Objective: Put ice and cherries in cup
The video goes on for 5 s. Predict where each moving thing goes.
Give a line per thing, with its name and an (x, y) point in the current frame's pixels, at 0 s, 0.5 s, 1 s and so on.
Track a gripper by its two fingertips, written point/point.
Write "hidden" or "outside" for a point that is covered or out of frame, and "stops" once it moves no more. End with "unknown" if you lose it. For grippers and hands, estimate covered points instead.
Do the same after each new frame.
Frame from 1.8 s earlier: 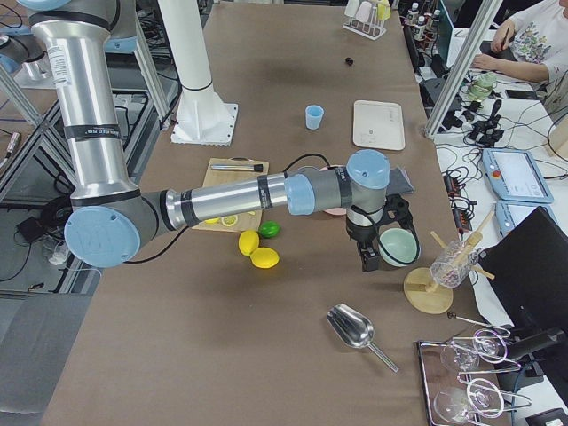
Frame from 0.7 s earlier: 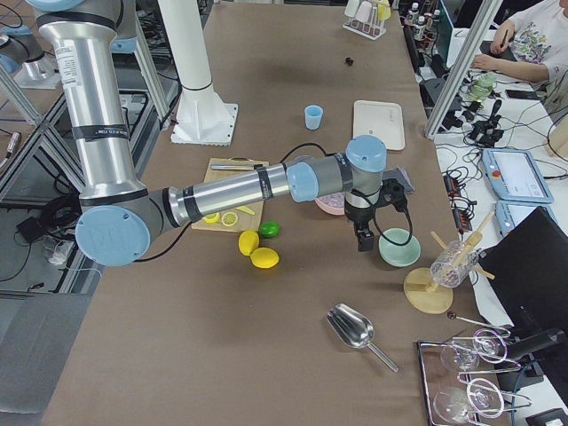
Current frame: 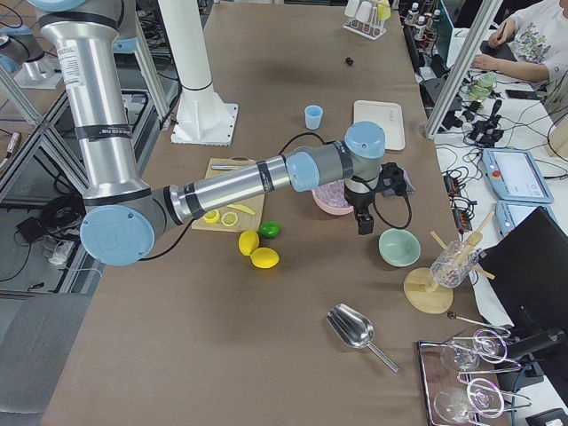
clear ice cube: hidden (357, 190) (357, 190) (357, 190) (357, 190) (357, 190) (357, 190) (357, 190) (357, 189) (356, 180) (355, 158)
left gripper: (362, 234)/(370, 232) (370, 189)/(377, 186) (365, 178)/(371, 175) (352, 186)/(359, 184) (356, 190)/(363, 187) (358, 194)/(364, 191) (358, 198)/(365, 194) (356, 195)/(363, 192) (354, 191)/(360, 188) (353, 182)/(360, 179) (352, 160)/(359, 156)

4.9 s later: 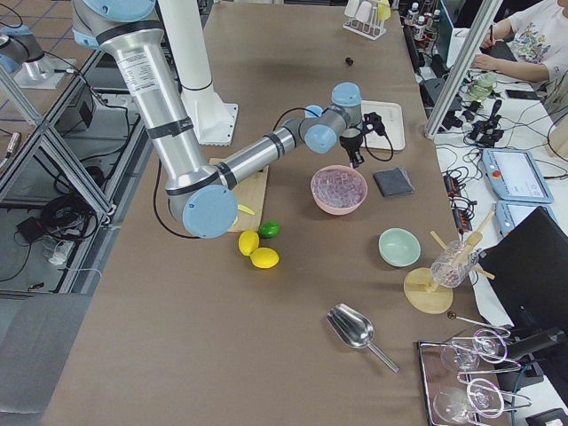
clear ice cube: (357, 165) (348, 131) (340, 100) (328, 104) hidden hidden hidden hidden hidden hidden hidden
left gripper: (354, 168)/(361, 163) (347, 133)/(351, 129) (339, 102)/(341, 99) (327, 106)/(329, 103) (324, 107)/(327, 104) (321, 107)/(324, 104) (319, 109)/(322, 105) (349, 130)/(353, 125) (361, 151)/(367, 146) (365, 173)/(372, 168) (367, 190)/(374, 186)

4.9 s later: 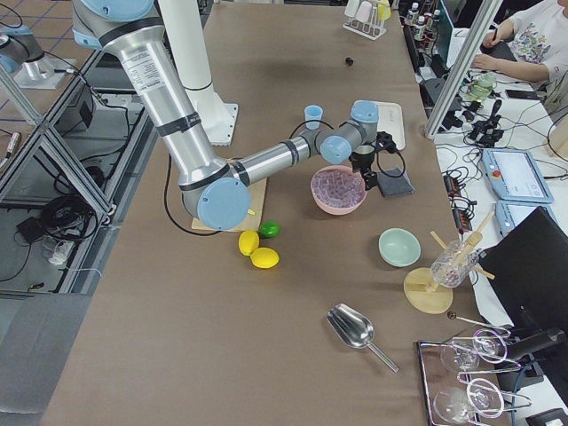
left gripper: (368, 190)/(375, 185) (361, 192)/(368, 188) (353, 194)/(360, 190) (351, 194)/(358, 190) (353, 193)/(360, 189) (357, 192)/(364, 187) stops

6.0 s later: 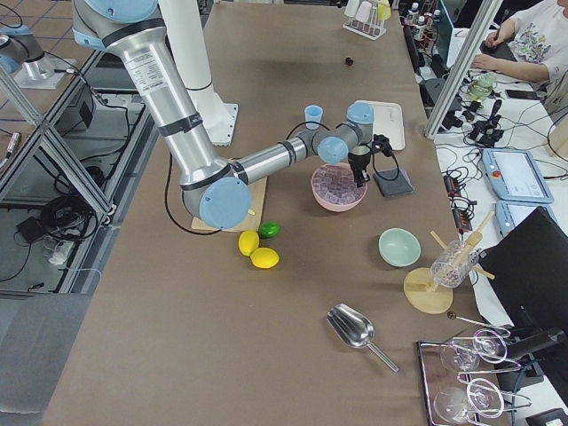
clear ice cube: (362, 185) (359, 148) (351, 120) (337, 105) (328, 100) (324, 106) (320, 109) (315, 111) hidden hidden hidden
left gripper: (359, 187)/(366, 183) (356, 151)/(362, 146) (349, 122)/(355, 117) (336, 107)/(339, 103) (327, 102)/(329, 98) (323, 108)/(326, 104) (319, 110)/(321, 107) (314, 111)/(317, 108) (317, 111)/(320, 108) (337, 121)/(341, 117) (350, 156)/(356, 152)

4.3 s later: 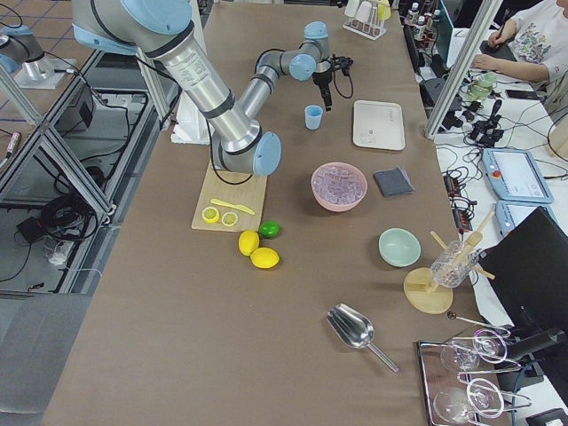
left gripper: (328, 111)/(331, 106) (352, 145)/(357, 141) (347, 180)/(354, 176) (342, 195)/(348, 192) (341, 199)/(347, 195) (340, 202)/(347, 198) stops

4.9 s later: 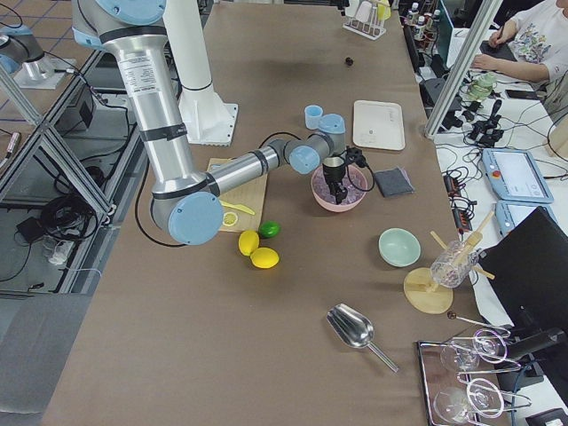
clear ice cube: (341, 202) (340, 201) (340, 199) (341, 189) (342, 163) (339, 132) (330, 104) (322, 100) (323, 103) (323, 105) (323, 107)
left gripper: (338, 204)/(344, 200) (338, 203)/(344, 199) (338, 201)/(344, 196) (339, 191)/(345, 186) (341, 165)/(346, 160) (339, 135)/(343, 130) (330, 106)/(333, 102) (321, 102)/(325, 98) (322, 104)/(325, 101) (322, 107)/(325, 104) (322, 109)/(326, 106)

